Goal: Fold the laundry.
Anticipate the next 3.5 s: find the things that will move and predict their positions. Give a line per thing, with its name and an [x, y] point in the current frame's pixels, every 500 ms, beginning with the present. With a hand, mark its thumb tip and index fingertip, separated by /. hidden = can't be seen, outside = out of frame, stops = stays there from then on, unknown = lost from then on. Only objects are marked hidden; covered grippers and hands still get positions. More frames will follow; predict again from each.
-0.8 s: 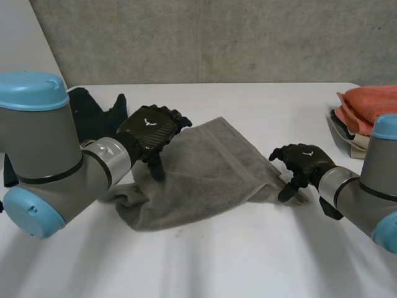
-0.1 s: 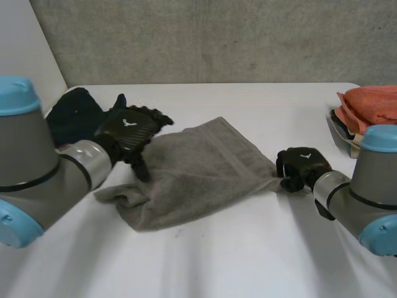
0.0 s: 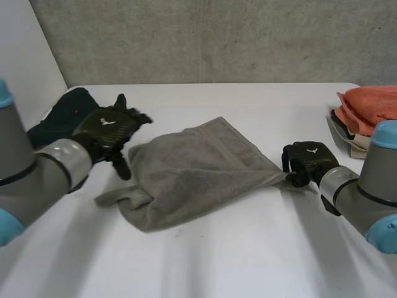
gray towel: [198, 173] [198, 174] [202, 164] [220, 158] [222, 112] [216, 131] [230, 180] [221, 173]
left robot hand: [127, 178]/[151, 121] [102, 222]/[123, 186] [99, 178]/[104, 164] [61, 107]/[69, 87] [80, 94]/[86, 79] [93, 159]/[100, 147] [88, 189]/[98, 176] [108, 158]/[123, 134]
right robot hand: [290, 180]/[286, 171] [292, 184]/[288, 175] [310, 163]/[304, 155] [373, 96]/[363, 86] [352, 83]/[345, 71] [331, 149]/[322, 138] [346, 187]/[334, 175] [324, 149]/[313, 118]

